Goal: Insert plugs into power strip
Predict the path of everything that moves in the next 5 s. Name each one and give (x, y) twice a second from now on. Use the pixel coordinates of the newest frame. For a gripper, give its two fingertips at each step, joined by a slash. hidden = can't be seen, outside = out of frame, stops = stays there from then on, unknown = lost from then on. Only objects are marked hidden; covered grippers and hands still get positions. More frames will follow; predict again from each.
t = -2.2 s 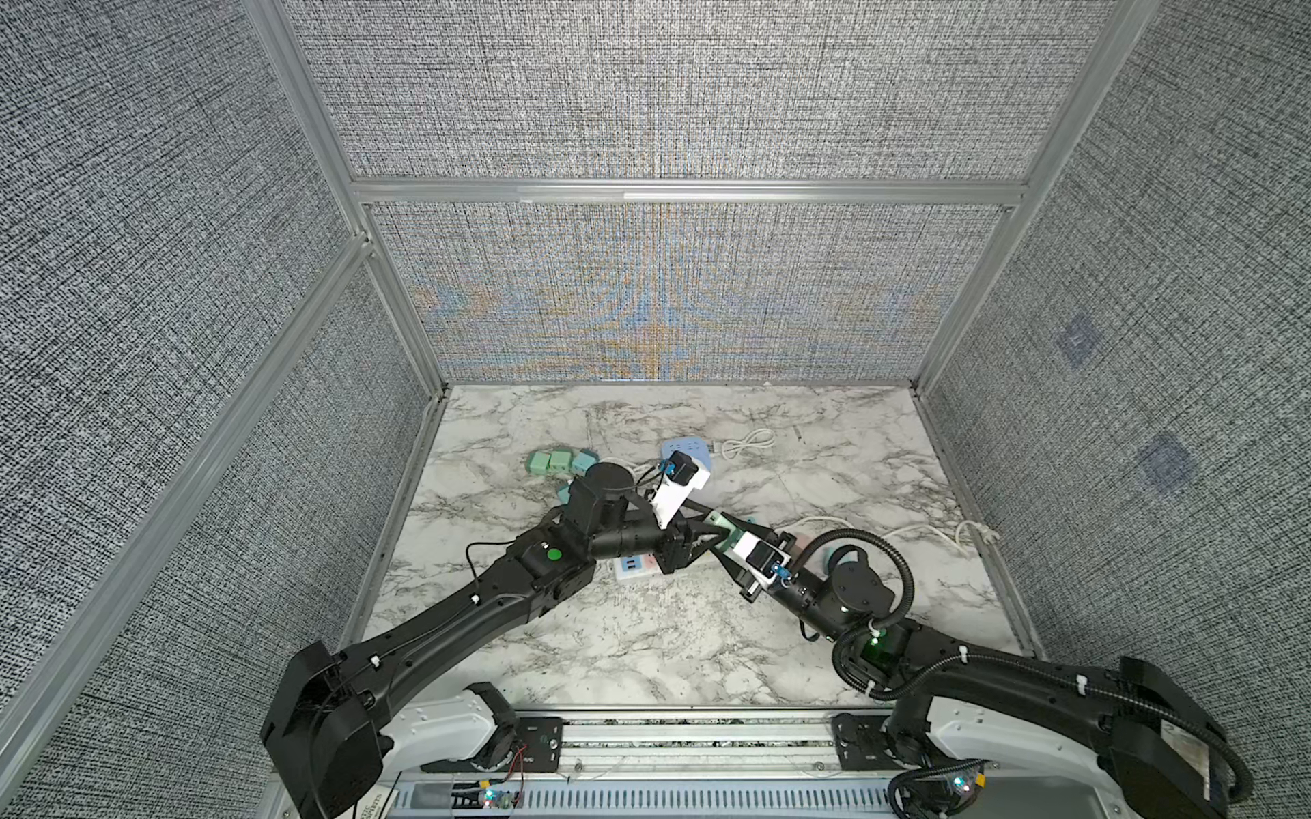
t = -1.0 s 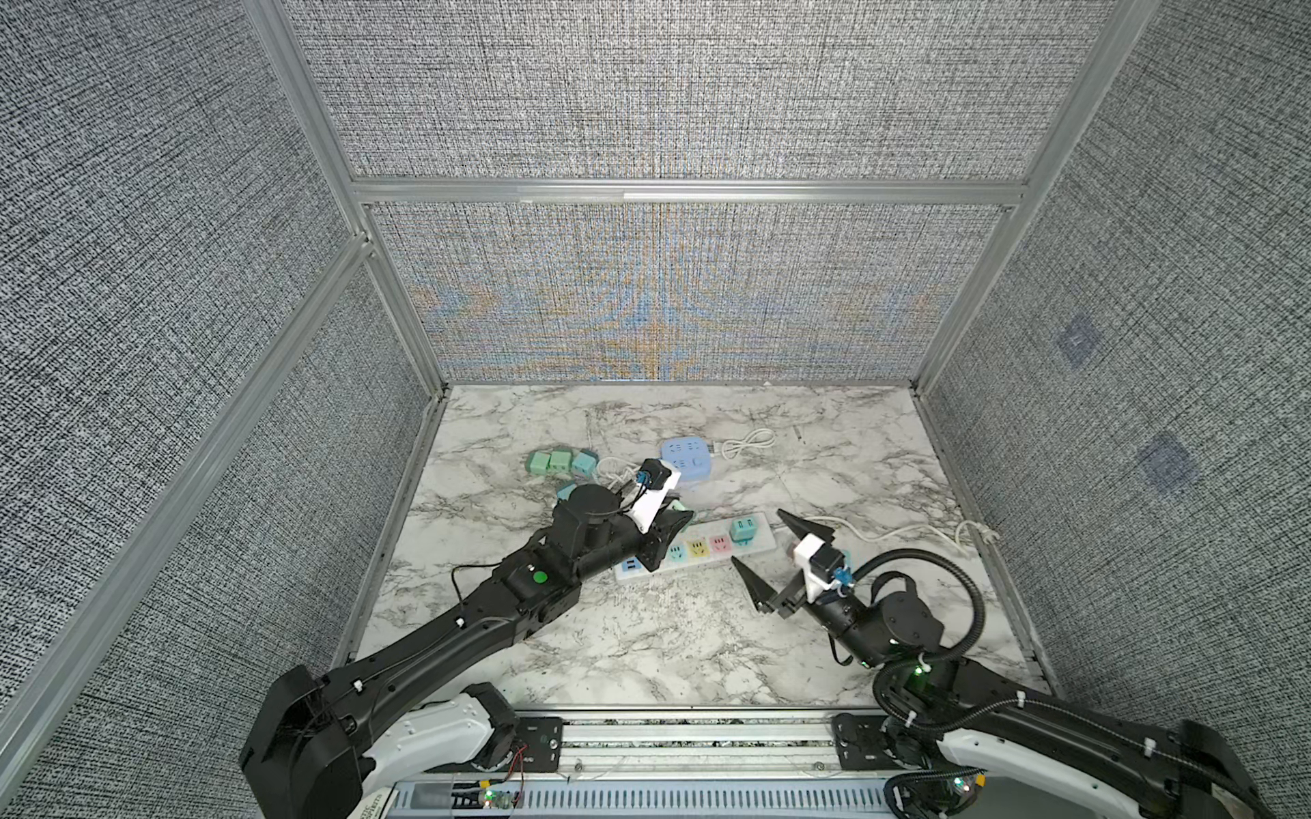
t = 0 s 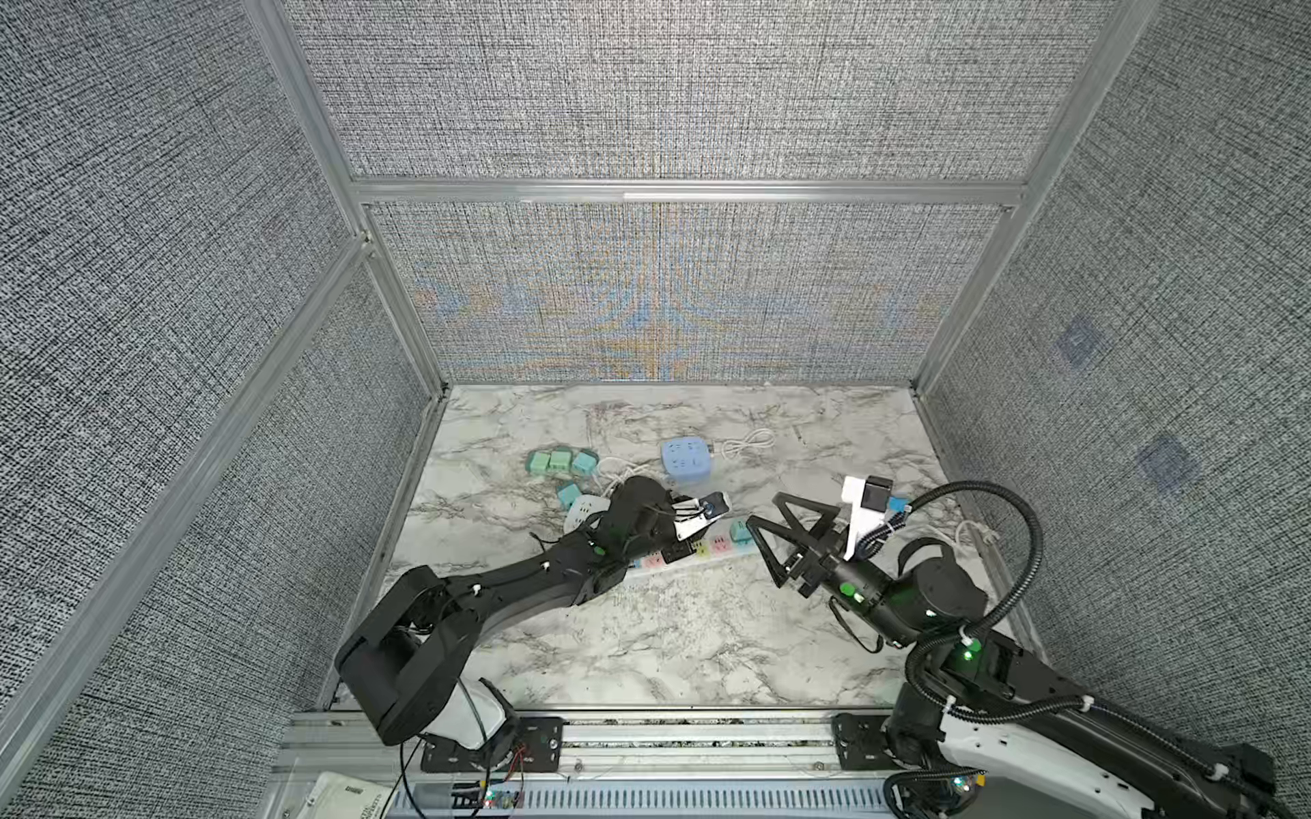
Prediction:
left gripper: (699, 549)/(692, 534) (708, 545)/(703, 530) (717, 543)/(713, 529) (724, 541)/(720, 526) (727, 540)/(722, 525) (727, 540)/(721, 525) (722, 542)/(716, 528) (726, 535)/(710, 515) (706, 506)/(672, 488) (657, 457)/(608, 455) (618, 433)/(563, 438)
right gripper: (748, 518)/(778, 495) (788, 514)/(822, 510) (844, 507)/(875, 523) (849, 515)/(879, 530) (848, 514)/(879, 530) (848, 515)/(879, 531) (848, 518)/(881, 532) (848, 518)/(881, 532) (849, 516)/(880, 531) (837, 528)/(866, 543) (822, 547)/(852, 560)

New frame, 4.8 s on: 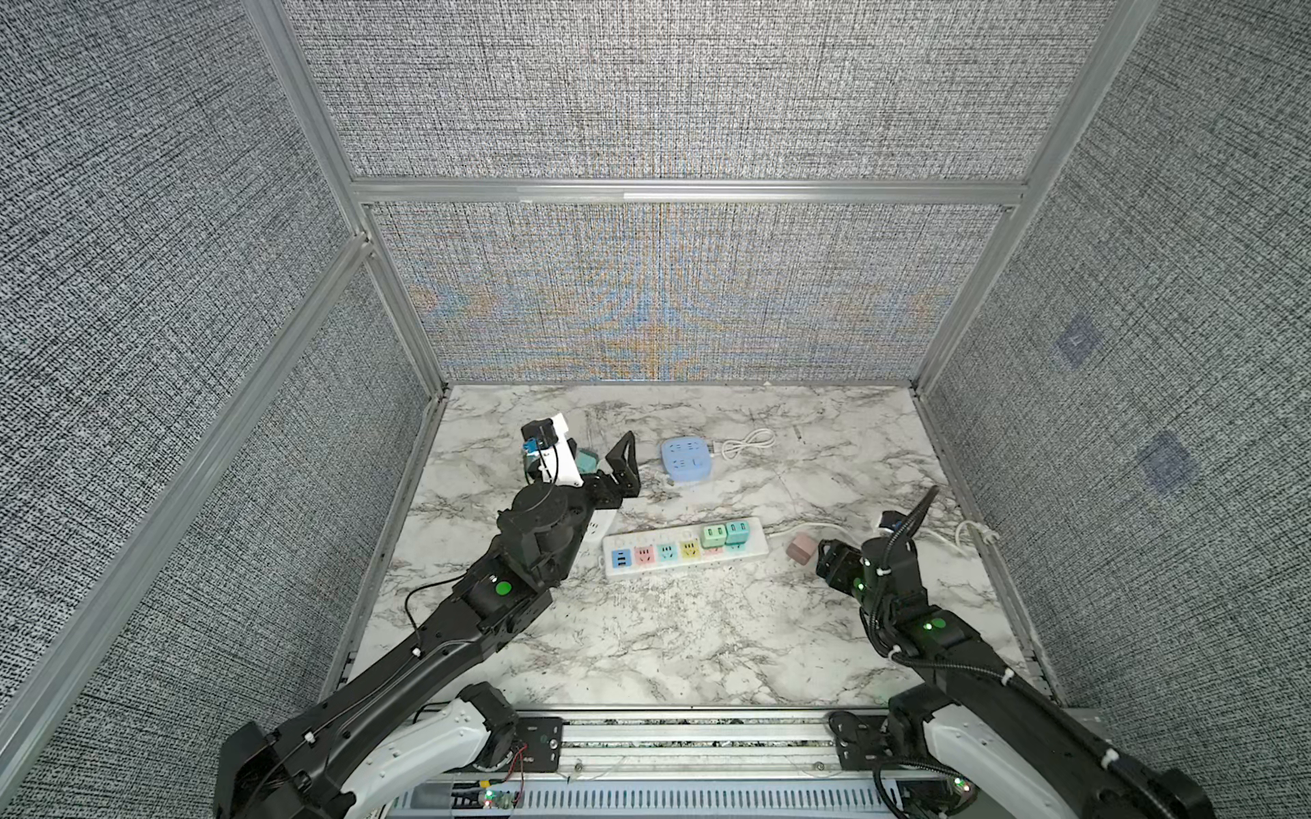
teal plug adapter: hidden hidden hidden hidden hidden hidden (772, 549) (766, 539) (747, 533) (733, 509) (720, 501)
left gripper: (631, 432)/(580, 438) (603, 433)/(543, 437) (604, 441)/(542, 444) (624, 456)/(566, 452) (655, 466)/(600, 454) (677, 476)/(629, 460) (697, 487)/(658, 461) (714, 494)/(687, 462) (724, 505)/(702, 474) (732, 516)/(713, 483) (734, 515)/(718, 486)
right gripper: (821, 545)/(852, 557) (823, 550)/(852, 563) (819, 556)/(848, 565) (816, 561)/(840, 567) (813, 561)/(836, 567) (806, 555)/(828, 561) (766, 553)/(792, 546) (751, 546)/(776, 528) (735, 541)/(759, 520) (721, 517)/(743, 497) (709, 513)/(730, 491)

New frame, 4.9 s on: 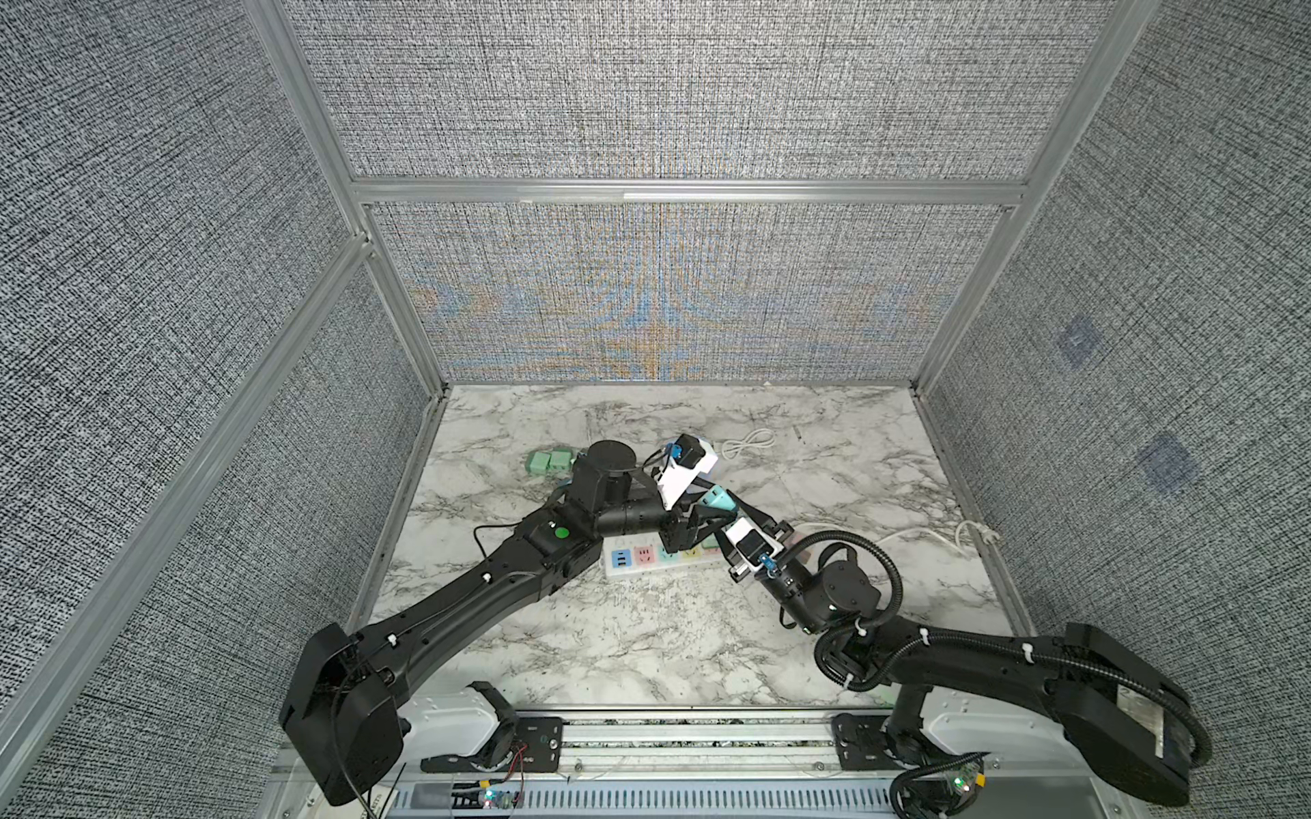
teal plug adapter: (719, 502) (723, 500) (706, 504) (689, 508) (693, 510) (699, 520) (703, 530) hidden hidden hidden hidden
left gripper: (733, 516)/(717, 485) (735, 510)/(723, 491) (716, 512)/(704, 497) (696, 515)/(686, 502) (698, 518)/(689, 505) (705, 529)/(696, 514) (707, 538)/(699, 523) (697, 543)/(690, 529) (688, 549)/(682, 534) stops
right gripper: (709, 512)/(729, 491) (709, 518)/(731, 491) (762, 510)/(799, 498) (815, 503)/(866, 505) (842, 507)/(896, 518) (841, 513)/(894, 525) stops

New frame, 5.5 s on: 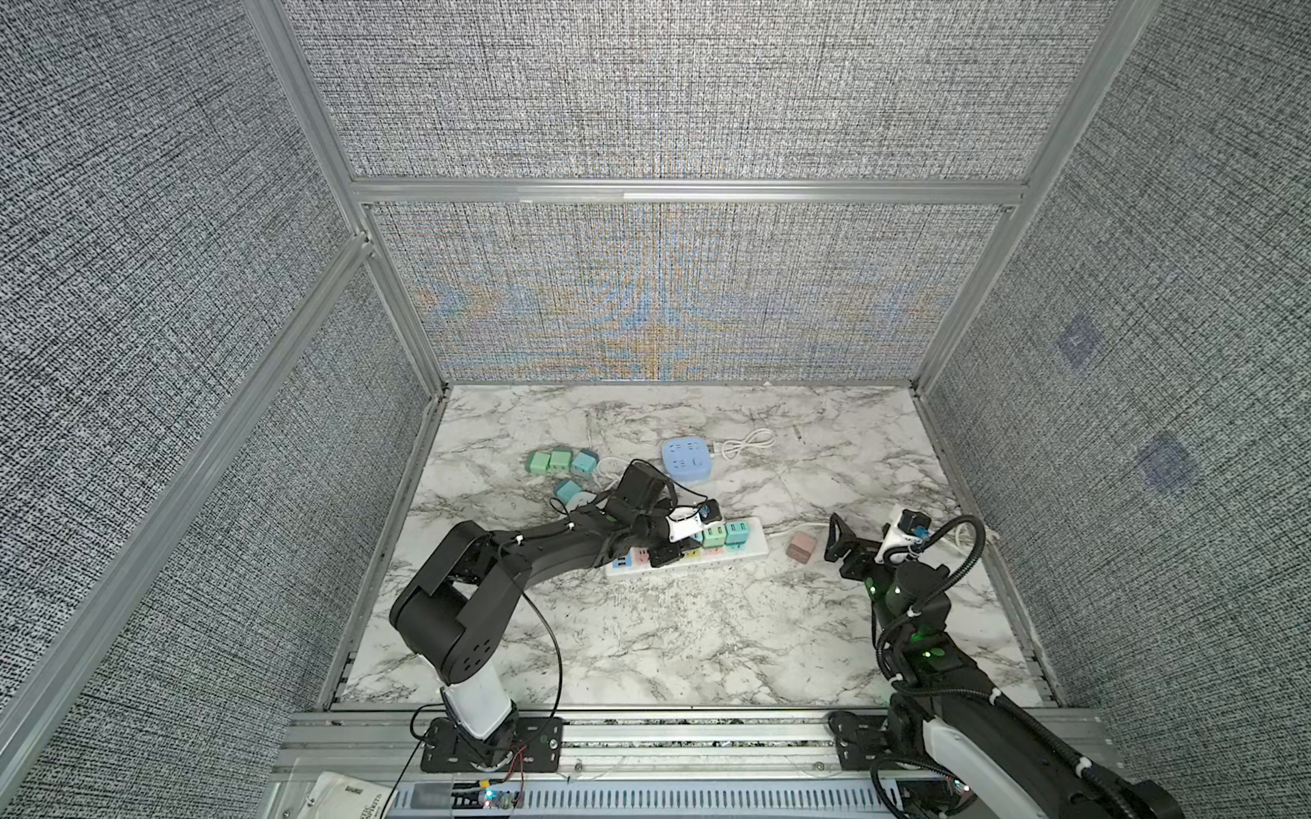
left gripper: (688, 551)/(684, 534) (693, 549)/(688, 534) (701, 547)/(693, 533) (701, 555)/(688, 526) (691, 534)/(670, 503) (672, 469)/(626, 462) (658, 448)/(605, 448) (629, 453)/(573, 453) (620, 453)/(562, 453) stops
right gripper: (832, 514)/(887, 526) (832, 514)/(887, 526) (832, 514)/(887, 526) (832, 514)/(887, 526) (832, 514)/(887, 526) (845, 494)/(890, 515) (827, 522)/(857, 541) (802, 530)/(812, 557) (792, 531)/(799, 558) stops

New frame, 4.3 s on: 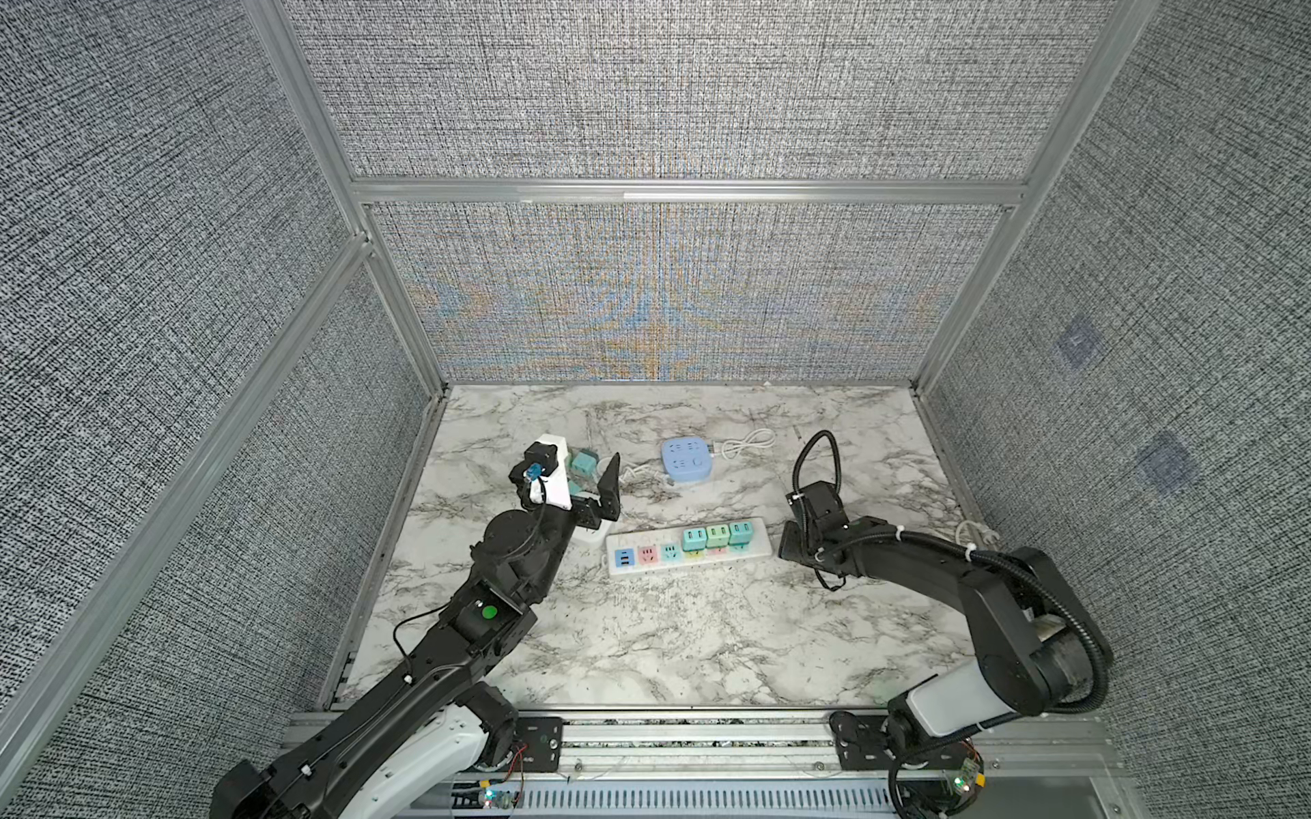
left gripper: (619, 452)/(559, 452) (616, 449)/(557, 451) (614, 446)/(554, 449) (626, 455)/(572, 451) (661, 481)/(618, 459) (693, 504)/(660, 466) (717, 513)/(687, 475) (742, 524)/(715, 488) (752, 528)/(730, 497) (758, 524)/(741, 502) (754, 523)/(741, 505)
right gripper: (789, 532)/(797, 557) (791, 532)/(799, 555) (793, 532)/(802, 554) (783, 531)/(793, 542) (759, 526)/(773, 515) (737, 524)/(756, 494) (737, 538)/(755, 507) (736, 542)/(752, 510) (737, 538)/(750, 506) (736, 533)/(750, 501) (732, 539)/(760, 498)

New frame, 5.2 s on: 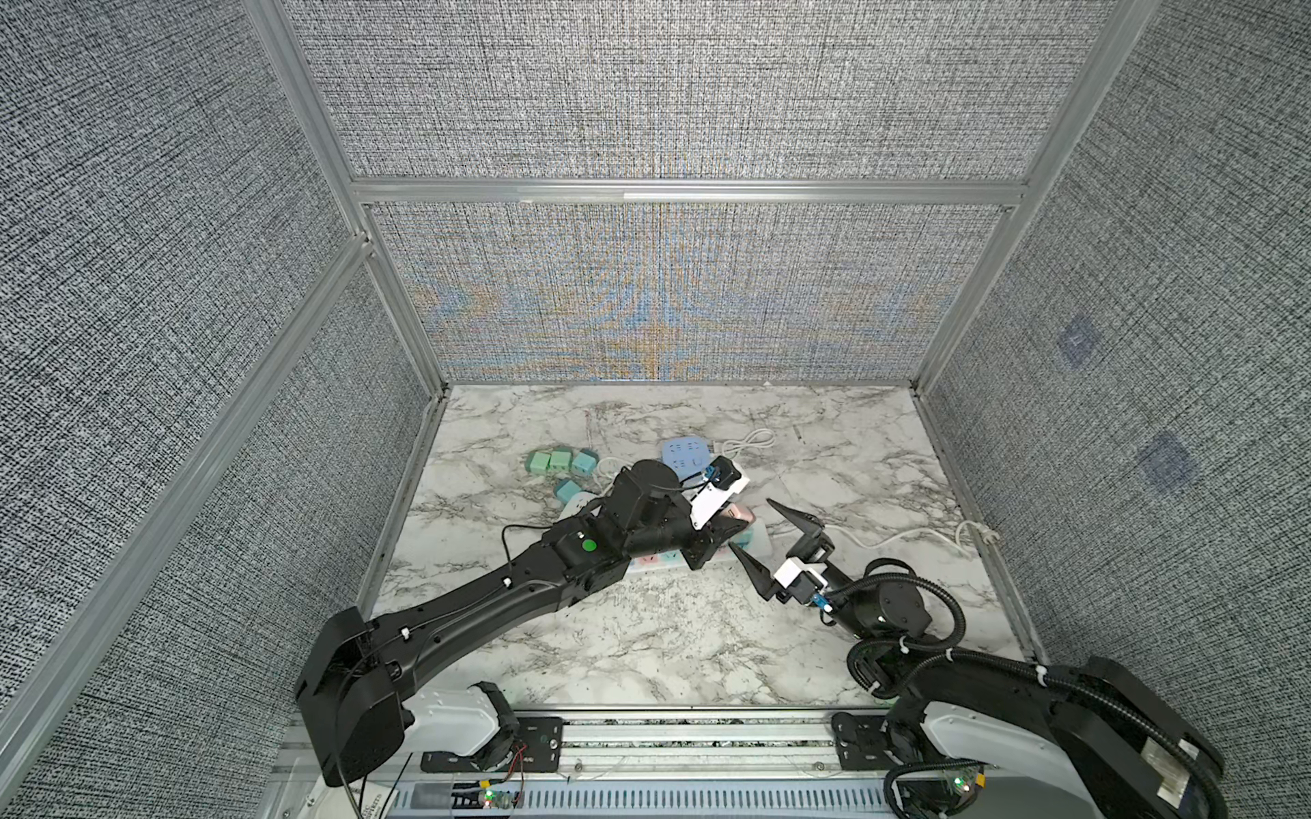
pink plug adapter: (737, 516) (674, 484) hidden hidden hidden hidden hidden (668, 536) stops
left gripper: (750, 524)/(737, 506) (683, 488)/(669, 478) (658, 535)/(649, 520) (674, 503)/(667, 486) (643, 522)/(639, 505) (631, 536)/(627, 520) (647, 542)/(643, 526) (660, 546)/(656, 530) (670, 547)/(666, 532) stops
right gripper: (729, 545)/(766, 498) (753, 534)/(807, 491) (805, 505)/(871, 484) (840, 496)/(878, 511) stops

